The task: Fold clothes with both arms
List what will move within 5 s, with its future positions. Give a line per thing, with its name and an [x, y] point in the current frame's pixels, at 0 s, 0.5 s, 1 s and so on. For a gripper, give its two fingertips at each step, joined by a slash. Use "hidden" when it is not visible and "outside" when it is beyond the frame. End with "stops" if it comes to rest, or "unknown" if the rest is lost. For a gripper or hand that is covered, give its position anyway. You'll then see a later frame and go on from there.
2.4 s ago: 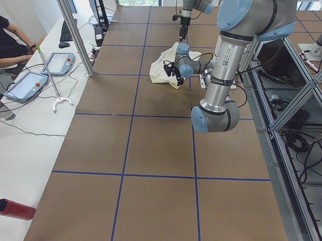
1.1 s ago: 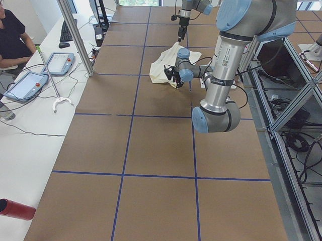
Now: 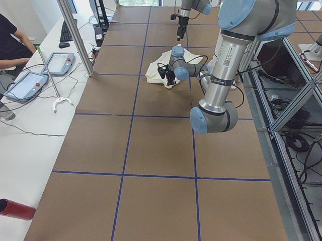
cream cloth garment: [170, 68] [163, 72] [156, 75] [153, 76] [152, 77] stops
robot's left gripper: [169, 85]/[169, 85] [152, 86]/[151, 85] [132, 84]/[132, 83] [122, 83]/[121, 82] [114, 87]/[114, 82] [124, 88]/[124, 77] [139, 80]/[140, 69] [143, 80]/[144, 70] stops
robot's right gripper: [179, 41]/[182, 39] [177, 41]/[181, 39] [176, 41]/[179, 39] [175, 41]/[179, 39] [174, 43]/[178, 40] [170, 52]/[173, 47] [172, 62]/[172, 55] [176, 68]/[175, 60] stops

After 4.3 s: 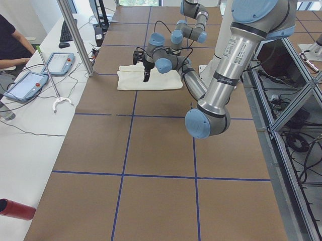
robot's right gripper: [176, 69]/[174, 61] [176, 69]/[173, 61] [174, 68]/[172, 60] [172, 66]/[170, 58] [171, 63]/[169, 54] [168, 58]/[166, 49] [164, 64]/[161, 55] [162, 68]/[160, 59] stops

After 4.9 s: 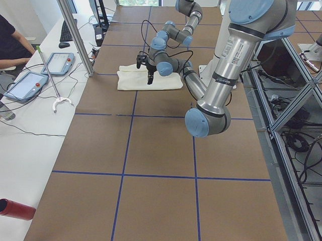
robot's right gripper: [163, 68]/[161, 59] [161, 66]/[159, 57] [159, 64]/[157, 55] [156, 67]/[154, 58] [152, 69]/[151, 60] [151, 68]/[150, 61] [150, 67]/[149, 64] [150, 67]/[149, 65] stops

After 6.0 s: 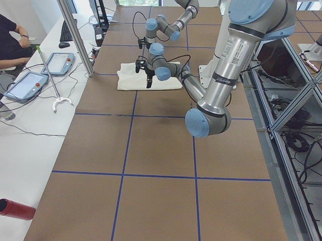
robot's left gripper: [148, 88]/[148, 77] [152, 84]/[152, 73] [170, 81]/[166, 71] [178, 88]/[172, 80] [180, 91]/[174, 83] [182, 90]/[177, 83] [181, 89]/[178, 84] [180, 86]/[180, 86] [182, 81]/[182, 81] stops
robot's right gripper: [151, 62]/[151, 59] [150, 59]/[149, 53] [155, 53]/[154, 48] [158, 52]/[158, 48] [159, 53]/[159, 48] [159, 53]/[159, 48] [159, 53]/[159, 48] [159, 54]/[159, 49] [165, 59]/[166, 54] [174, 65]/[178, 60] [180, 66]/[184, 61]

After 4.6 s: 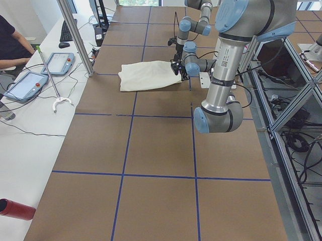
robot's left gripper: [183, 81]/[182, 80] [182, 80]/[182, 80] [182, 80]/[182, 80] [182, 80]/[182, 80] [183, 80]/[182, 80] [182, 80]/[182, 80] [182, 80]/[182, 80] [182, 81]/[182, 80] [182, 80]/[182, 80] [185, 78]/[185, 78] [195, 75]/[195, 74]
robot's right gripper: [175, 65]/[179, 60] [180, 67]/[184, 62] [179, 68]/[184, 63] [177, 70]/[181, 64] [177, 70]/[181, 65] [177, 70]/[182, 64] [178, 70]/[181, 65] [179, 68]/[180, 67] [179, 67]/[179, 67] [183, 64]/[183, 64] [191, 60]/[191, 60]

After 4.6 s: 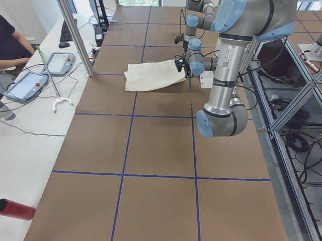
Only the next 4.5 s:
cream cloth garment: [155, 75] [154, 76] [153, 76] [152, 76] [150, 77] [148, 78] stops
robot's left gripper: [186, 78]/[186, 77] [196, 74]/[195, 73] [181, 69]/[181, 69] [154, 73]/[154, 73] [142, 80]/[142, 80] [138, 79]/[138, 78] [133, 85]/[132, 75] [142, 85]/[142, 73] [148, 85]/[148, 73] [152, 83]/[152, 71]
robot's right gripper: [185, 64]/[185, 64] [190, 60]/[190, 60] [173, 59]/[173, 59] [152, 62]/[152, 62] [140, 66]/[140, 66] [135, 65]/[139, 64] [129, 56]/[136, 53] [129, 46]/[135, 42] [130, 41]/[135, 38] [130, 40]/[135, 36]

